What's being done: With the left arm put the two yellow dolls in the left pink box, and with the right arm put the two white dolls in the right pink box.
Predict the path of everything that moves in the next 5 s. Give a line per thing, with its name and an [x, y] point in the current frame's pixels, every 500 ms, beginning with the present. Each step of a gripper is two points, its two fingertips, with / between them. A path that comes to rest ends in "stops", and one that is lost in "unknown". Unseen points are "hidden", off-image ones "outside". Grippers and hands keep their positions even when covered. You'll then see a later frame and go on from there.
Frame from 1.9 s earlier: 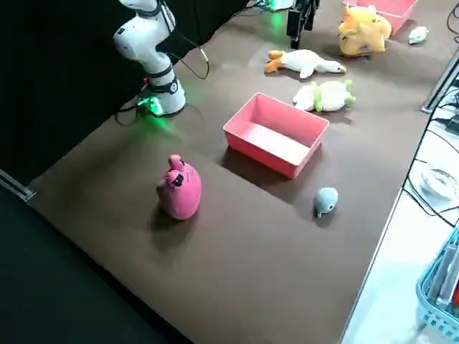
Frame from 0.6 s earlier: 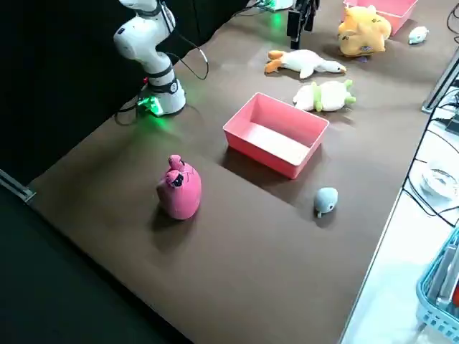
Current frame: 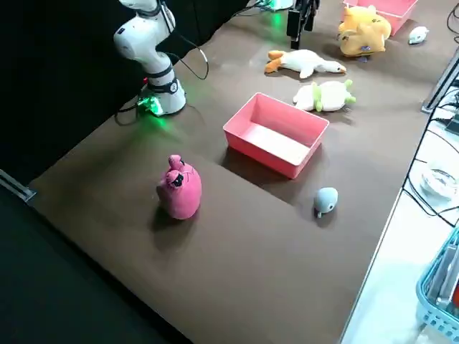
white plush doll with green trim: [324, 96] [324, 96] [324, 96] [324, 96] [324, 96] [325, 95] [326, 94] [323, 95] [305, 101] [289, 108] [280, 112]
robot's left gripper: outside outside outside [374, 14]/[380, 5] [372, 18]/[379, 11] [378, 15]/[385, 8] [383, 23]/[384, 17] [373, 37]/[374, 31] [370, 39]/[371, 36] [375, 35]/[375, 34] [379, 6]/[379, 5]
robot's right gripper: [295, 48]/[307, 31] [300, 49]/[310, 32] [326, 63]/[327, 48] [331, 84]/[322, 70] [329, 98]/[320, 84] [327, 103]/[319, 92] [325, 98]/[323, 96] [328, 87]/[327, 86] [318, 84]/[317, 83] [282, 116]/[281, 114] [277, 113]/[275, 112]

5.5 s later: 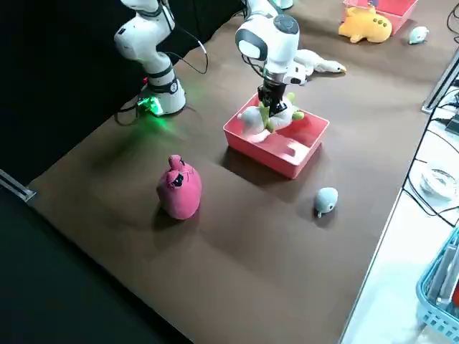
white plush goose: [303, 63] [303, 63] [303, 63] [303, 63] [303, 63] [303, 64] [305, 65] [309, 66] [317, 63] [320, 67] [303, 95]
robot's left gripper: outside outside outside outside outside outside outside outside [380, 13]/[388, 5] [376, 22]/[384, 13] [374, 25]/[383, 15]
robot's right gripper: [270, 116]/[268, 114] [274, 117]/[260, 103] [286, 91]/[273, 75] [294, 58]/[287, 45] [297, 54]/[297, 42] [300, 61]/[300, 50] [304, 64]/[305, 55] [306, 63]/[306, 61] [316, 54]/[316, 52] [320, 64]/[320, 62] [298, 93]/[298, 91]

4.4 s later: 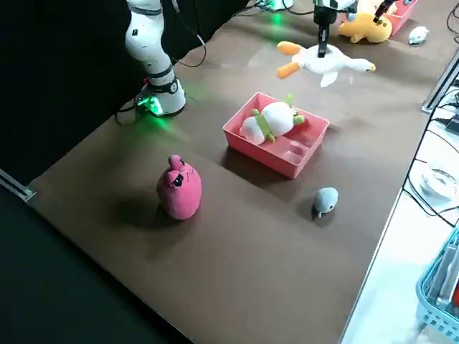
white plush goose: [323, 62] [306, 90] [297, 108] [290, 125] [286, 135] stops
yellow plush doll with brown spots: [366, 25] [366, 25] [366, 25] [366, 25] [367, 21] [370, 10] [373, 0] stops
robot's left gripper: [377, 20]/[385, 11] [374, 24]/[383, 15] [372, 26]/[381, 17] [372, 27]/[378, 21] [376, 23]/[378, 21] [380, 3]/[382, 1] outside outside [383, 2]/outside [384, 1]/outside outside
robot's right gripper: [321, 59]/[321, 57] [304, 90]/[303, 87] [288, 109]/[288, 106] [284, 128]/[284, 125] [289, 139]/[289, 130] [299, 107]/[298, 90] [290, 50]/[297, 34] [265, 35]/[277, 20] [268, 40]/[281, 24] stops

